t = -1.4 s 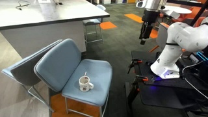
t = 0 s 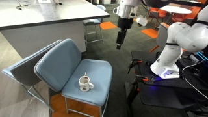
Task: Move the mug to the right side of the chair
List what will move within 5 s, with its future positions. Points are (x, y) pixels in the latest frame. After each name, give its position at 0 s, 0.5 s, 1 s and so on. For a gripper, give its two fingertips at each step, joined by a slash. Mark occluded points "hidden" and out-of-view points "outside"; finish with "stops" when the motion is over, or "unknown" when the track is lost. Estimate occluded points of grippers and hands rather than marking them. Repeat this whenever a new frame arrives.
white printed mug: (85, 84) (85, 84) (85, 84) (85, 84) (85, 84) (85, 84) (85, 84) (85, 84) (84, 83) (86, 76) (89, 69)
gripper: (121, 44)/(118, 49) (100, 57)/(92, 61) (95, 67)/(86, 71) (92, 71)/(83, 74) (93, 74)/(84, 78) (92, 76)/(83, 80) (92, 77)/(84, 80) (90, 79)/(87, 81) (88, 79)/(88, 79) (89, 68)/(88, 69) (94, 62)/(93, 62)

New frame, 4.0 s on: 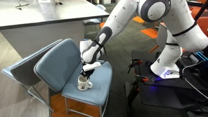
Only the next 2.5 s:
white printed mug: (84, 83) (86, 76) (89, 69) (91, 65) (91, 66) (91, 67)
gripper: (88, 79)/(88, 79) (89, 68)/(88, 69) (94, 62)/(93, 62) (95, 62)/(94, 62) (94, 64)/(94, 64) (95, 66)/(91, 67)

